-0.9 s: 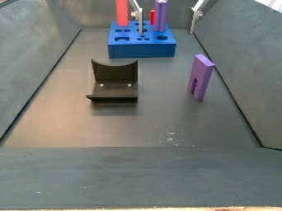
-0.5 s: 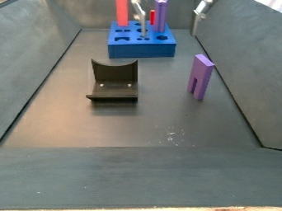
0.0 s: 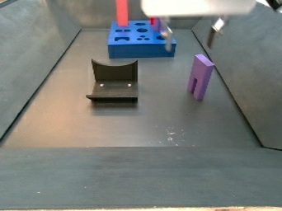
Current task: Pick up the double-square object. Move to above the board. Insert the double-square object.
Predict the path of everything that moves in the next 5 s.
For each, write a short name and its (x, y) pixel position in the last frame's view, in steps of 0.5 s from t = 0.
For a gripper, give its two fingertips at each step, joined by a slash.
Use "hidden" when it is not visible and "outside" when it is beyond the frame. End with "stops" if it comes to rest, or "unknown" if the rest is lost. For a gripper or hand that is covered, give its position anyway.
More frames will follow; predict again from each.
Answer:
purple double-square block: (201, 77) (201, 77) (202, 77) (203, 76) (206, 74) (207, 55) hidden hidden hidden hidden hidden
gripper: (172, 50)/(208, 49) (186, 68)/(218, 65) (195, 70)/(210, 69) (197, 69)/(211, 68) (199, 69)/(213, 67) (202, 41)/(217, 42) (207, 14)/(223, 17) outside outside outside outside

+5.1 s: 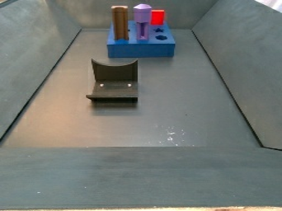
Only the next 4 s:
purple double-square block: hidden hidden hidden (135, 5) (130, 10) (125, 15) (124, 15) (122, 16) (122, 17)
gripper: outside outside outside outside (127, 0)/(129, 4) (124, 6)/(124, 9) (124, 6)/(123, 9) (121, 7)/(121, 10) (121, 8)/(121, 11)

